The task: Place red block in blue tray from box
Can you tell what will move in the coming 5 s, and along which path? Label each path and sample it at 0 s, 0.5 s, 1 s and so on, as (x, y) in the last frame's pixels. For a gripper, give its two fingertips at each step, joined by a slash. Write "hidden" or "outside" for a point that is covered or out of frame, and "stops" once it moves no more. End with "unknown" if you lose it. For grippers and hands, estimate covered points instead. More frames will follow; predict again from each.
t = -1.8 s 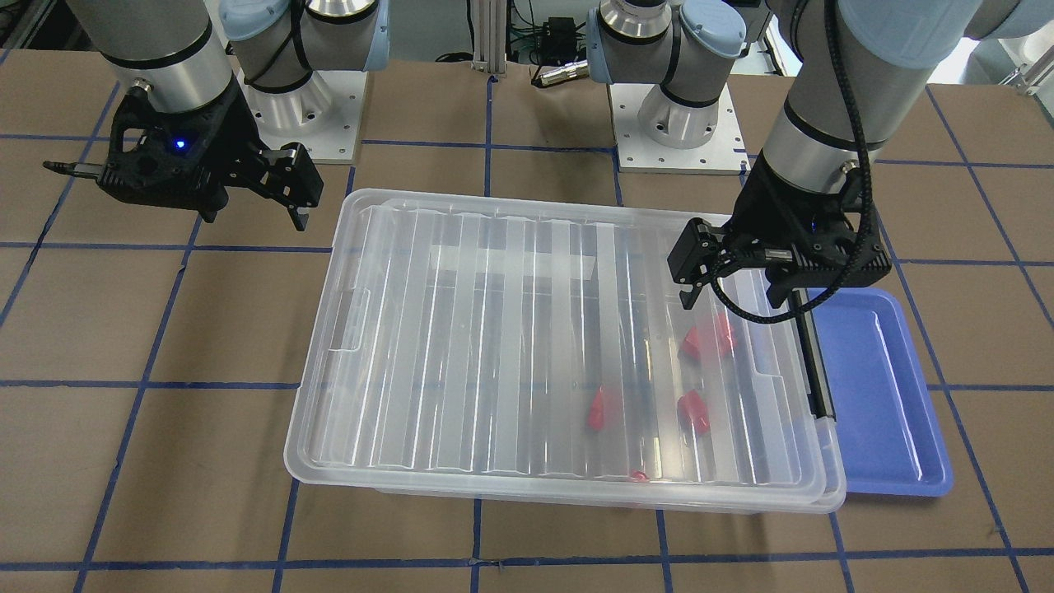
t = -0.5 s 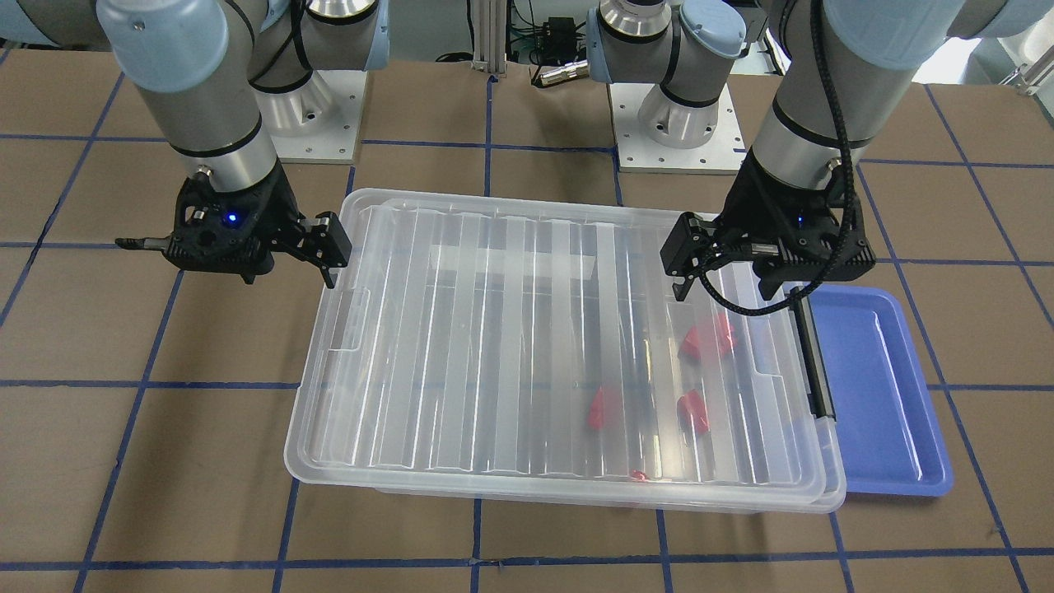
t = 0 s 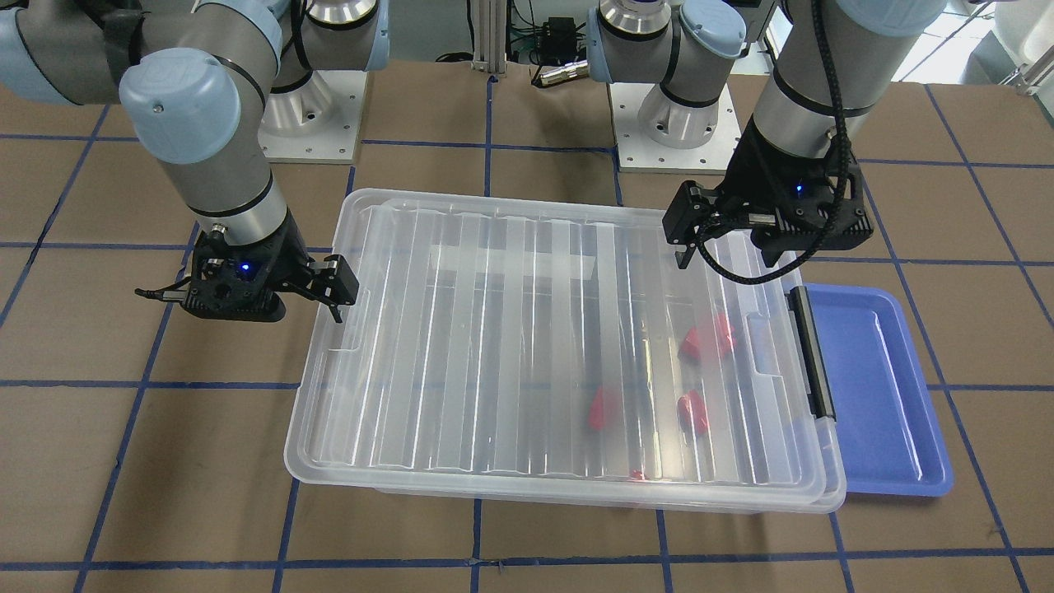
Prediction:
clear plastic box lid: (560, 344) (528, 343) (467, 339) (403, 336) stops
robot's left gripper: (760, 261)/(681, 262) (760, 259)/(681, 259) (763, 262)/(683, 261) (750, 292)/(676, 293) (741, 355)/(675, 366) (730, 381)/(671, 398) (731, 388)/(674, 407) (734, 396)/(679, 415) (730, 388)/(676, 407) (721, 389)/(669, 407) (704, 396)/(671, 407)
robot's right gripper: (336, 315)/(265, 311) (298, 331)/(223, 327) (211, 342)/(132, 332) (170, 338)/(91, 325) (166, 331)/(86, 318) (238, 265)/(149, 258) (291, 251)/(204, 247) stops

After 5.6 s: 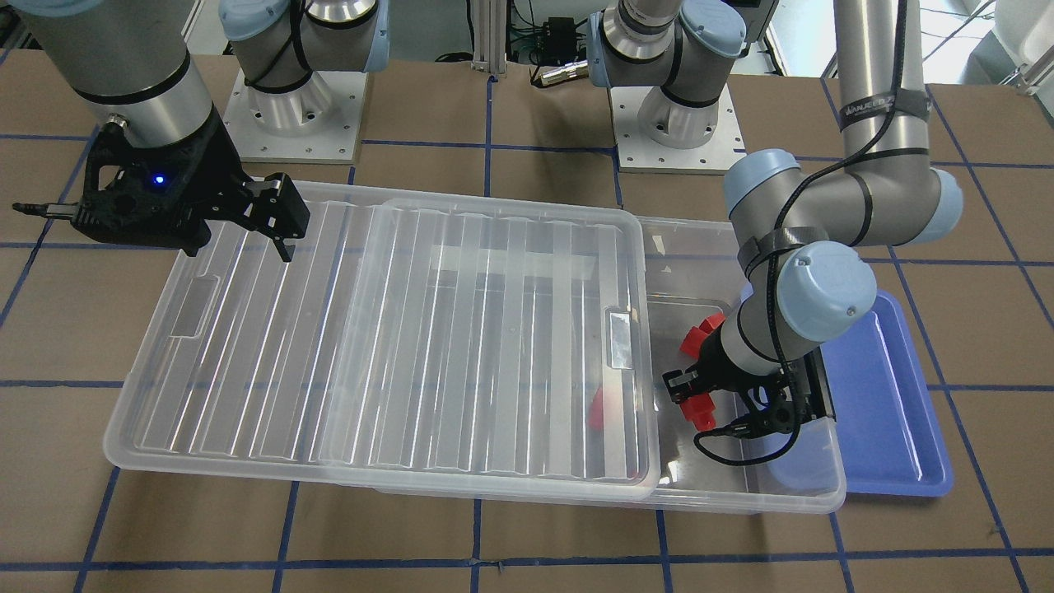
clear plastic box lid: (397, 336) (397, 336) (397, 336) (397, 336) (397, 336) (397, 336) (412, 337) (473, 339) (505, 341) (535, 343) (550, 344)
red block: (698, 407) (772, 395) (839, 385) (844, 400) (848, 414) (851, 423) stops
robot's left gripper: (695, 392)/(675, 397) (747, 355)/(724, 359) (880, 381)/(855, 381) (894, 404)/(872, 402) (877, 415)/(853, 413) (903, 393)/(839, 388) (837, 308)/(757, 306) (753, 243)/(673, 244) (764, 235)/(684, 240) (768, 234)/(688, 238) (771, 227)/(690, 228)
robot's right gripper: (285, 252)/(199, 247) (282, 257)/(195, 251) (236, 273)/(147, 265) (110, 293)/(21, 286) (94, 308)/(15, 302) (126, 307)/(53, 303) (169, 314)/(96, 311) (236, 319)/(164, 316) (297, 319)/(225, 315) (298, 317)/(224, 313) (290, 257)/(208, 253)

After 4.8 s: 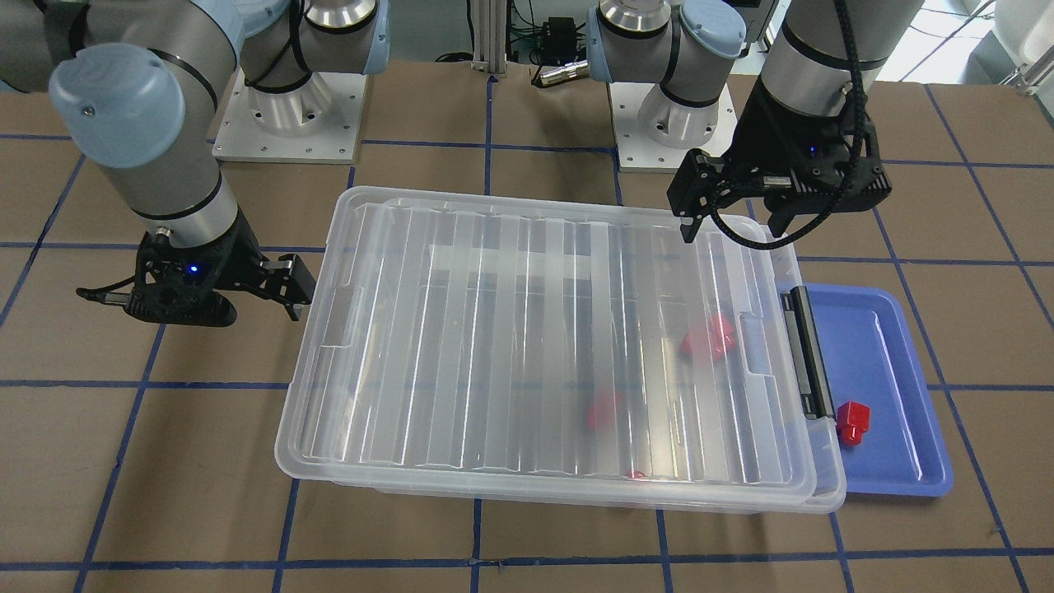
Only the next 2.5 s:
robot's right gripper: (289, 297)/(212, 292) (299, 218)/(216, 215) (299, 187)/(214, 185) stops

